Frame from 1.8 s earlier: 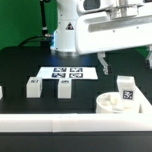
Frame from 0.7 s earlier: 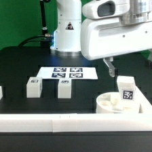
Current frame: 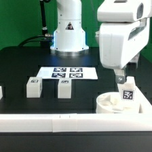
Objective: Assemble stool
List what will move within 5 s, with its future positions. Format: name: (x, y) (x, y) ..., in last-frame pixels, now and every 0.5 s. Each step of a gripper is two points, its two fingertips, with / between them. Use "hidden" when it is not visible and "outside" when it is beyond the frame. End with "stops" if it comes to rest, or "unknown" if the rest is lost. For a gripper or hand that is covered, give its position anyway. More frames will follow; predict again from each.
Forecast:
white stool leg: (127, 91) (127, 91) (127, 91) (127, 90) (128, 90) (131, 91) (135, 91) (137, 91) (138, 92) (138, 92) (137, 92)
gripper: (123, 80)/(133, 71) (125, 83)/(124, 72) (129, 87)/(129, 77) (128, 87)/(128, 81) (126, 86)/(129, 81) (124, 85)/(137, 83) (127, 84)/(142, 84) (130, 83)/(144, 85) (136, 82)/(144, 87) (140, 82)/(141, 87) (142, 80)/(141, 88)

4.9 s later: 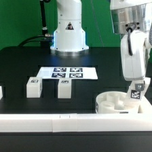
gripper: (142, 81)/(141, 87) (133, 66)/(135, 74) (128, 62)/(132, 69) (116, 66)/(130, 72) (108, 69)/(133, 71) (85, 74)/(115, 72) (76, 74)/(105, 72) (55, 78)/(83, 78) (48, 80)/(74, 80) (50, 77)/(75, 77) (52, 84)/(76, 84)

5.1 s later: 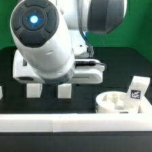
white stool leg: (65, 88) (65, 88) (65, 88) (67, 82) (73, 66) (76, 64) (80, 67) (88, 69) (95, 71) (100, 73) (104, 75)
gripper: (51, 84)/(75, 84) (53, 89)/(77, 89) (55, 92)/(75, 92) (58, 91)/(70, 91) (67, 67)/(80, 68) (69, 68)/(83, 69) (74, 63)/(89, 63) (82, 62)/(97, 62) (88, 61)/(104, 61) (95, 67)/(112, 67) (98, 72)/(114, 72)

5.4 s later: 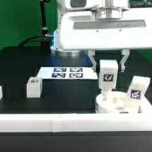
white stool leg: (108, 76) (109, 81) (109, 83) (110, 85) (109, 87) (108, 90) (107, 91) (106, 91) stops
gripper: (100, 71)/(116, 71) (101, 77)/(117, 78) (103, 78)/(119, 78) (103, 78)/(119, 78) (102, 81)/(118, 81) (101, 86)/(117, 86) (98, 86)/(119, 87) (91, 77)/(123, 78) (89, 77)/(121, 77) (91, 78)/(122, 77) (89, 81)/(120, 80)

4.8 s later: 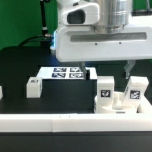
white stool leg: (135, 92) (135, 92) (135, 92) (134, 91) (136, 89) (135, 87) (131, 83) (128, 82) stops
white stool leg: (105, 91) (106, 91) (106, 91) (105, 91) (109, 91) (112, 91) (119, 92) (123, 92) stops
gripper: (90, 78)/(121, 77) (91, 83)/(120, 83) (99, 83)/(114, 83) (101, 82)/(115, 86) (110, 83)/(117, 88) (116, 83)/(116, 89) (130, 85)/(123, 89) (132, 77)/(124, 84) (128, 67)/(136, 69) (120, 71)/(150, 71) (116, 73)/(149, 71)

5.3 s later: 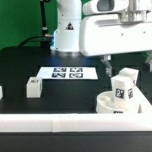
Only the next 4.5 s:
white stool leg: (128, 82) (128, 82) (128, 82) (128, 82) (128, 83) (127, 83) (126, 83) (124, 83) (122, 84) (118, 85)
white stool leg: (123, 92) (123, 92) (123, 92) (122, 92) (121, 92) (121, 92) (126, 92) (131, 93) (135, 93) (138, 95)
gripper: (115, 75)/(143, 72) (115, 76)/(140, 72) (115, 80)/(139, 75) (112, 84)/(136, 79) (113, 84)/(133, 80) (116, 83)/(129, 81) (114, 82)/(129, 83) (123, 81)/(137, 85) (129, 80)/(136, 86) (138, 82)/(135, 87)

